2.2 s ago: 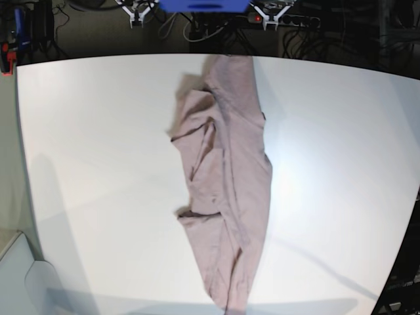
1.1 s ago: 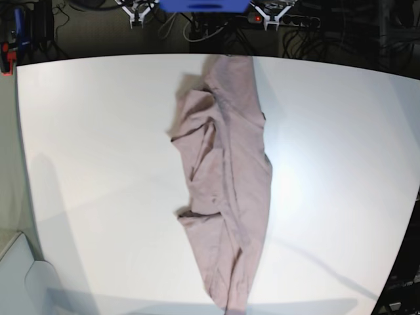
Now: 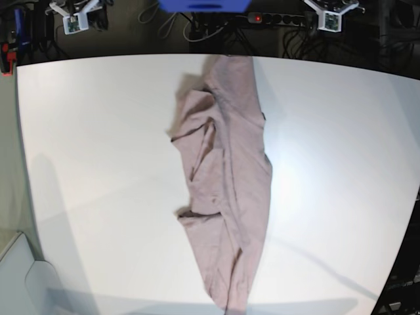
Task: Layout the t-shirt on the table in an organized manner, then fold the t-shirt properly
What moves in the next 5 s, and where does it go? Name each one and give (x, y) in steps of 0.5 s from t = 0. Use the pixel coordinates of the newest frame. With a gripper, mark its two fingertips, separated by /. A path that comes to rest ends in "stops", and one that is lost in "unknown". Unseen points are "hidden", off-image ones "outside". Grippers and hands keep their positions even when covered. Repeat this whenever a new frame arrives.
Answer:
mauve t-shirt: (226, 179) (226, 179) (226, 179) (226, 179) (226, 179) (226, 179) (230, 183) (214, 188) (194, 193) (179, 195) (180, 190)
robot's left gripper: (311, 33)/(310, 33) (336, 55)/(336, 55) (347, 59)/(347, 60) (347, 61)/(347, 61) (347, 65)/(347, 65) (349, 64)/(349, 64) (354, 65)/(354, 65) (355, 72)/(354, 72) (355, 80)/(355, 80) (354, 80)/(354, 80) (342, 94)/(322, 97)
robot's right gripper: (105, 30)/(104, 30) (108, 77)/(107, 78) (214, 101)/(192, 112) (219, 94)/(198, 105) (217, 97)/(197, 107) (225, 101)/(204, 110) (207, 146)/(206, 147) (154, 212)/(153, 212) (105, 291)/(104, 291) (84, 299)/(83, 299) (58, 235)/(48, 231)

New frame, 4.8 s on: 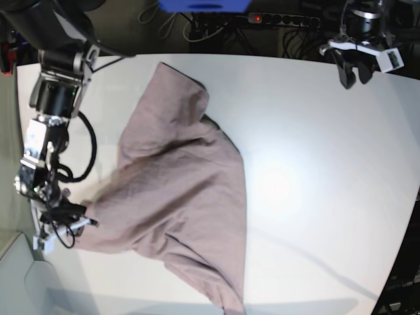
mauve t-shirt: (180, 190) (180, 190) (180, 190) (180, 190) (182, 206) (175, 209) (178, 202) (183, 194) stops
robot's left gripper: (360, 85)/(344, 89) (290, 122)/(269, 123) (239, 128)/(219, 129) (220, 141)/(208, 142) (224, 167)/(223, 167) (182, 180)/(181, 180) (191, 119)/(184, 116) (242, 141)/(235, 139) (307, 151)/(300, 152) (304, 100)/(297, 101) (303, 87)/(297, 88)
robot's right gripper: (81, 236)/(71, 232) (51, 211)/(40, 207) (62, 183)/(51, 180) (63, 170)/(52, 167) (63, 171)/(52, 168) (58, 172)/(47, 169) (54, 186)/(42, 183) (125, 172)/(113, 173) (145, 175)/(132, 177) (162, 250)/(151, 253) (178, 239)/(153, 248)

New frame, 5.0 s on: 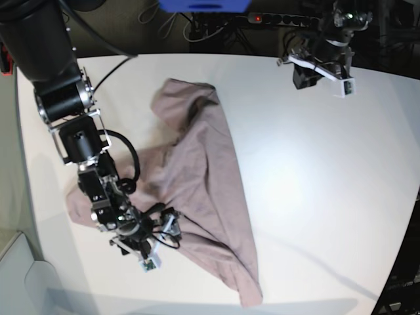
mauve t-shirt: (185, 192) (184, 192) (162, 212) (140, 228) (166, 196) (176, 182) (176, 182) (176, 182) (175, 194) (197, 194) (215, 196)
robot's left gripper: (303, 87)/(297, 88) (315, 88)/(309, 89) (315, 88)/(308, 90) (315, 96)/(309, 98) (315, 99)/(309, 100) (315, 93)/(309, 94) (298, 122)/(292, 123) (304, 124)/(298, 125) (315, 114)/(309, 115) (353, 95)/(347, 96) (356, 80)/(350, 81)
robot's right gripper: (178, 239)/(153, 248) (174, 228)/(162, 231) (128, 290)/(127, 289) outside outside (204, 312)/(203, 313) (136, 191)/(114, 190) (140, 159)/(126, 157) (169, 218)/(168, 218) (314, 201)/(313, 203) (340, 262)/(339, 263)

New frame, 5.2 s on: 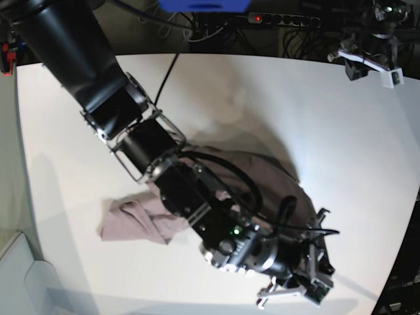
mauve t-shirt: (222, 197) (220, 195) (218, 193) (217, 192) (216, 194) (220, 229) (225, 271) (218, 271) (210, 272) (165, 269) (99, 251)
robot's left gripper: (355, 77)/(349, 79) (351, 81)/(345, 83) (346, 85)/(341, 87) (346, 84)/(340, 86) (347, 84)/(341, 86) (347, 79)/(341, 81) (349, 84)/(343, 86) (350, 96)/(345, 98) (350, 110)/(344, 112) (351, 102)/(345, 104) (349, 102)/(344, 104)
robot's right gripper: (333, 269)/(328, 275) (322, 224)/(306, 242) (237, 188)/(220, 201) (226, 182)/(208, 193) (219, 205)/(218, 206) (233, 314)/(231, 314) outside outside outside outside (16, 288)/(15, 287)

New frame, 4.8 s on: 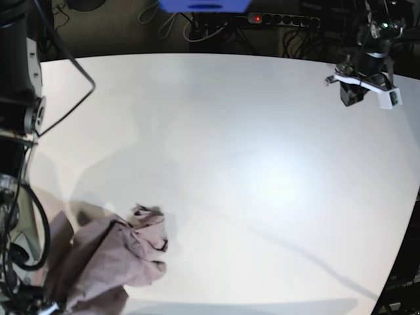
mauve t-shirt: (104, 264) (93, 231) (93, 228) (93, 225) (93, 224) (93, 224) (93, 224) (93, 224) (93, 225) (108, 220) (142, 208)
robot's left gripper: (351, 103)/(345, 105) (349, 103)/(343, 105) (326, 112)/(319, 113) (271, 197)/(264, 197) (189, 229)/(183, 229) (211, 237)/(180, 234) (189, 229)/(161, 212) (174, 204)/(146, 186) (216, 209)/(186, 194) (215, 210)/(184, 197) (244, 197)/(214, 184)
robot's right gripper: outside (19, 242)/(18, 241) (37, 187)/(31, 185) (62, 150)/(42, 143) (68, 128)/(47, 122) (73, 116)/(51, 111) (74, 113)/(52, 107) (116, 196)/(92, 197) (103, 257)/(82, 252) (128, 222)/(108, 222) (165, 201)/(145, 207)

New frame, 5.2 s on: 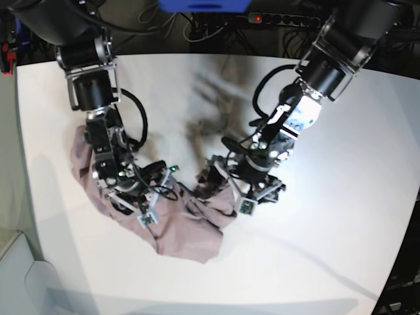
mauve t-shirt: (156, 203) (156, 200) (176, 198) (181, 196) (182, 194) (191, 207) (190, 220) (190, 220) (202, 211) stops
robot's left gripper: (244, 204)/(213, 194) (239, 193)/(208, 183) (272, 186)/(270, 186) (273, 196)/(271, 195) (274, 182)/(271, 182) (297, 171)/(295, 170) (324, 195)/(322, 194) (342, 177)/(340, 177) (351, 180)/(349, 179) stops
robot's right gripper: (168, 189)/(148, 197) (167, 185)/(146, 193) (144, 208)/(123, 218) (144, 205)/(122, 214) (155, 205)/(134, 211) (119, 240)/(117, 240) (90, 287)/(89, 287) (79, 300)/(75, 299) (95, 244)/(72, 241) (144, 178)/(119, 180) (132, 182)/(129, 182)

